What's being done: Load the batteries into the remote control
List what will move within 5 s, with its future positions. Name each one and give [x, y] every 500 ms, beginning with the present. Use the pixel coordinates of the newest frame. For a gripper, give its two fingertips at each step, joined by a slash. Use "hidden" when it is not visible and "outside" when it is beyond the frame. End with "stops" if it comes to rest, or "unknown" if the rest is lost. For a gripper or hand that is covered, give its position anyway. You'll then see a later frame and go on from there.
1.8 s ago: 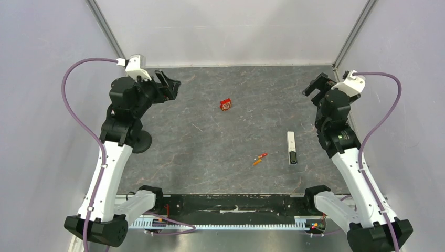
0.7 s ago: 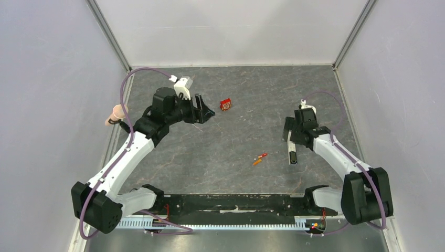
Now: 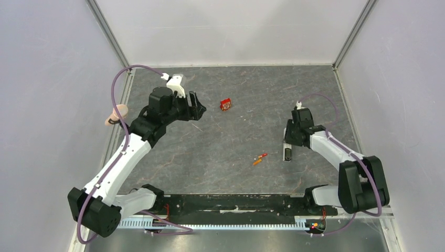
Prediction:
white remote control: [287, 145] [258, 116] [242, 100] [241, 99] [243, 107] [243, 122] [243, 128] [243, 130] [243, 131] [243, 126] [244, 118]
white battery cover: hidden [243, 102] [242, 99] [241, 98] [243, 107] [243, 121] [243, 127] [243, 128] [243, 129] [244, 125] [244, 116]
robot's left gripper: [191, 107]/[205, 108] [199, 104]/[209, 103] [226, 107]/[232, 107] [237, 114]/[240, 114] [233, 118]/[236, 122] [230, 132]/[232, 137] [229, 133]/[230, 139] [229, 132]/[230, 138] [228, 133]/[230, 139] [232, 124]/[234, 135] [235, 107]/[238, 115]
robot's right gripper: [285, 140]/[290, 141] [254, 104]/[256, 106] [244, 94]/[243, 96] [242, 93]/[241, 95] [235, 98]/[238, 97] [242, 113]/[248, 99] [245, 131]/[245, 115] [246, 133]/[246, 122] [247, 130]/[246, 124] [249, 125]/[247, 120] [251, 114]/[249, 110]

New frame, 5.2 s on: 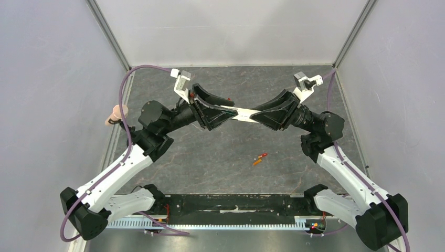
white remote control: [245, 115] [244, 113] [243, 112] [243, 111] [237, 118] [234, 124] [234, 122] [234, 122] [230, 120] stops
white battery cover: [245, 113] [244, 111] [243, 111] [243, 109] [237, 117] [234, 123] [234, 121] [234, 122] [230, 118] stops
robot's left gripper: [234, 102]/[237, 111] [237, 104]/[240, 112] [240, 107]/[242, 115] [241, 109]/[242, 113] [233, 114]/[235, 121] [231, 120]/[232, 129] [230, 117]/[232, 126] [230, 117]/[231, 125] [228, 118]/[229, 126] [222, 115]/[224, 122] [222, 117]/[224, 124]
robot's right gripper: [251, 114]/[250, 110] [250, 112]/[249, 108] [249, 112]/[248, 107] [248, 110]/[247, 106] [251, 114]/[246, 103] [244, 113]/[242, 112] [240, 120]/[236, 121] [242, 120]/[238, 121] stops

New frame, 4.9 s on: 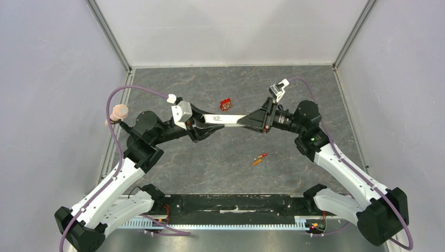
white remote control: [228, 120] [227, 124] [226, 126] [226, 125] [225, 125] [222, 124] [219, 128] [217, 133] [218, 136] [224, 129] [229, 124]
white battery cover: [228, 119] [227, 122] [227, 125] [227, 124] [227, 123] [228, 121] [234, 120] [248, 126] [256, 133] [257, 137] [257, 137]
robot's left gripper: [222, 117]/[224, 124] [222, 120]/[224, 127] [223, 123]/[225, 130] [222, 121]/[225, 128] [222, 121]/[225, 128] [221, 121]/[223, 128] [215, 130]/[218, 136] [213, 132]/[216, 137] [216, 134]/[219, 140] [221, 128]/[224, 135] [227, 120]/[228, 128]
robot's right gripper: [239, 120]/[240, 122] [239, 120]/[244, 122] [241, 120]/[245, 123] [240, 119]/[244, 123] [240, 122]/[242, 123] [242, 122]/[243, 123] [252, 105]/[252, 105] [262, 108]/[262, 108] [270, 129]/[273, 131] [259, 116]/[270, 120] [253, 111]/[249, 109]

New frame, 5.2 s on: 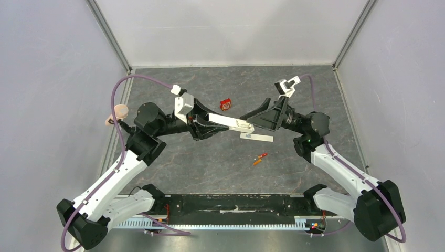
white remote control: [231, 123] [231, 117] [232, 112] [231, 105] [228, 103] [225, 103] [222, 104] [209, 113] [205, 124] [208, 128] [209, 128]
robot's left gripper: [228, 119]/[229, 126] [227, 116]/[228, 124] [223, 104]/[228, 124] [215, 92]/[219, 92] [226, 94]/[226, 86] [226, 93]/[226, 87] [226, 94]/[227, 91] [202, 109]/[206, 108] [202, 117]/[207, 117] [209, 122]/[212, 124] [209, 121]/[212, 124]
robot's right gripper: [247, 118]/[241, 117] [244, 118]/[238, 120] [241, 117]/[238, 118] [244, 104]/[242, 105] [238, 100]/[238, 100] [240, 99]/[240, 99] [238, 99]/[241, 102] [249, 129]/[258, 129] [252, 161]/[262, 153] [254, 164]/[258, 156] [253, 166]/[256, 156]

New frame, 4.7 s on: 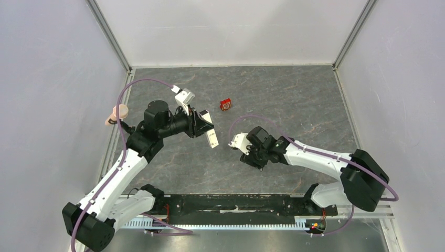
white remote control: [209, 129] [208, 126] [207, 124] [208, 120] [212, 115] [215, 111] [216, 112] [216, 111] [217, 111] [217, 109] [218, 107]
orange battery: hidden hidden hidden hidden [232, 117] [224, 120] [222, 120] [220, 120] [222, 118] stops
robot's left gripper: [210, 123]/[213, 125] [208, 120]/[211, 122] [208, 117]/[211, 119] [208, 113]/[211, 115] [212, 109]/[215, 110] [216, 104]/[218, 105] [217, 105]/[218, 106] [217, 105]/[219, 106] [217, 105]/[219, 105] [218, 103]/[219, 103] [217, 101]/[218, 101]
robot's right gripper: [253, 165]/[257, 155] [254, 164]/[256, 154] [255, 163]/[256, 157] [251, 158]/[252, 156] [233, 121]/[235, 119] [220, 120]/[221, 117] [220, 119]/[221, 117] [219, 120]/[221, 118] [221, 119]/[223, 117] [223, 119]/[226, 116] [221, 123]/[231, 111]

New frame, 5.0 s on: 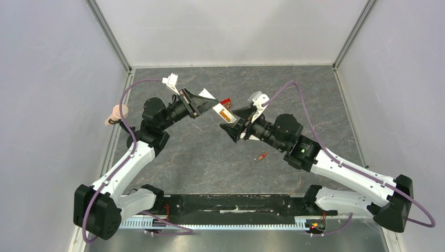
white remote control: [218, 107] [218, 106] [216, 105] [216, 106] [216, 106] [215, 106] [215, 104] [212, 105] [206, 111] [203, 116] [201, 119]
orange battery: [225, 116] [225, 115] [225, 114] [225, 115] [225, 115] [225, 114] [223, 112] [220, 112] [214, 118] [211, 123] [209, 126]
robot's left gripper: [217, 101]/[218, 101] [217, 101]/[218, 100] [216, 99]/[217, 98] [216, 101]/[217, 99] [216, 101]/[217, 100] [215, 101]/[216, 99] [214, 99]/[214, 97] [209, 98]/[210, 96] [201, 105]/[204, 104] [200, 112]/[203, 111] [197, 114]/[200, 113]
robot's right gripper: [221, 123]/[232, 111] [223, 113]/[240, 105] [226, 108]/[239, 115] [223, 107]/[233, 116] [220, 108]/[229, 117] [221, 109]/[227, 115] [224, 111]/[228, 116] [233, 107]/[242, 113] [255, 128]/[270, 134] [258, 146]/[269, 150] [258, 149]/[269, 140]

